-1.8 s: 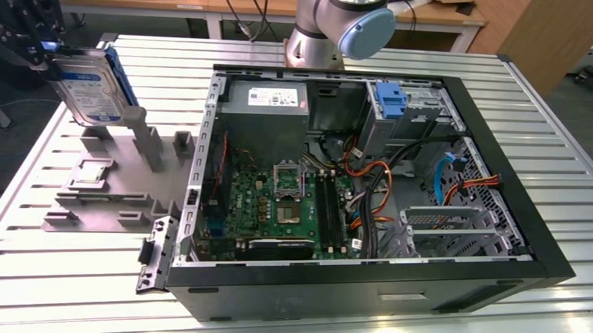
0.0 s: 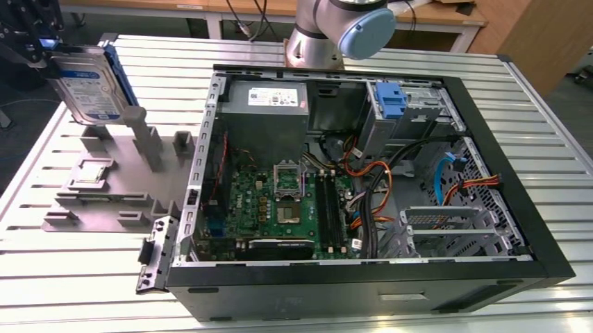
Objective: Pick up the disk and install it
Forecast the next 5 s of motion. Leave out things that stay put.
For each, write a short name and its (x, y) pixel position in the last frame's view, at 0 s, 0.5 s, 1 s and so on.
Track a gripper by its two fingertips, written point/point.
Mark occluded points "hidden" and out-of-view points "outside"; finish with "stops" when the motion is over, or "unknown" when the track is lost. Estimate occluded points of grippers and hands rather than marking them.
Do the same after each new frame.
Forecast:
black robot gripper: (54, 75)/(58, 62) (53, 74)/(58, 61) (52, 72)/(57, 59) (52, 71)/(56, 58) (51, 71)/(56, 58) (51, 70)/(55, 57) (50, 68)/(55, 56) (49, 67)/(54, 54) stops

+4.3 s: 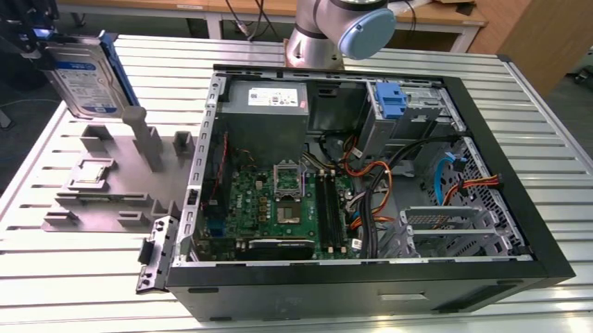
hard disk in blue caddy: (90, 78) (89, 76) (89, 75) (88, 74) (87, 71) (85, 69) (84, 67) (83, 64) (82, 62) (81, 60) (80, 57)
black robot gripper: (47, 66)/(52, 53) (47, 64)/(51, 51) (46, 63)/(50, 50) (44, 62)/(49, 49) (43, 59)/(48, 46) (42, 57)/(46, 44) (40, 54)/(44, 41) (38, 51)/(43, 38) (36, 48)/(41, 35) (35, 46)/(39, 33) (33, 43)/(37, 30)

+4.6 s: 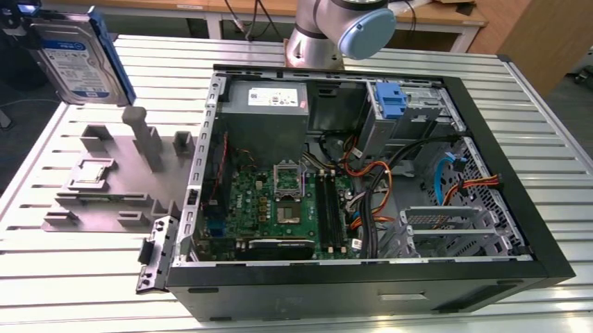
hard disk in blue caddy: (81, 59) (79, 57) (78, 54) (77, 51) (75, 48) (73, 46) (72, 43) (71, 41) stops
black robot gripper: (34, 45)/(39, 32) (32, 42)/(37, 29) (30, 39)/(35, 26) (28, 36)/(32, 23) (26, 33)/(30, 20) (24, 29)/(28, 16) (22, 26)/(26, 13) (20, 24)/(25, 11) stops

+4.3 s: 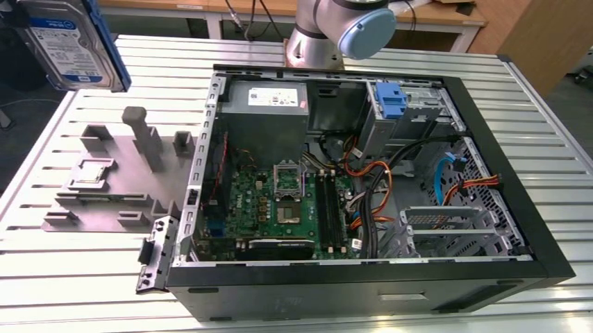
hard disk in blue caddy: (71, 41) (70, 39) (70, 37) (69, 35) (68, 33) (67, 32) (67, 31) stops
black robot gripper: (20, 24)/(25, 11) (19, 22)/(24, 9) (18, 20)/(23, 7) (17, 17)/(22, 5) (16, 15)/(21, 3) (15, 14)/(20, 2) (14, 12)/(19, 1) (14, 11)/(18, 1) stops

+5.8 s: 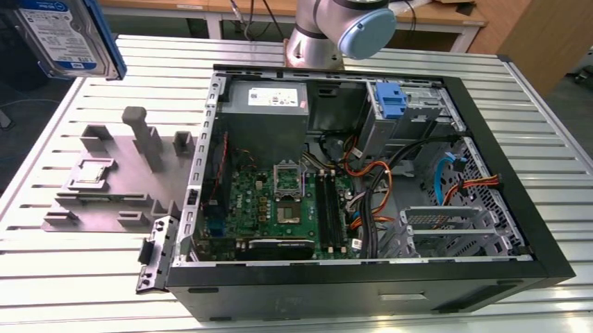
hard disk in blue caddy: (64, 26) (63, 25) (63, 23) (62, 22) (62, 22) (61, 20) (61, 19) (61, 18) (60, 17) stops

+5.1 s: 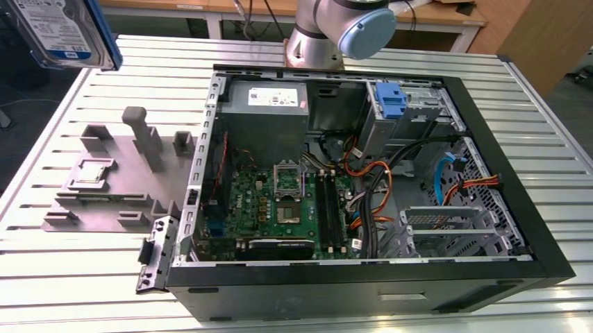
hard disk in blue caddy: (58, 13) (57, 11) (56, 9) (55, 6) (53, 4) (52, 3) (51, 3) (51, 4) (50, 5) (54, 5) (56, 6)

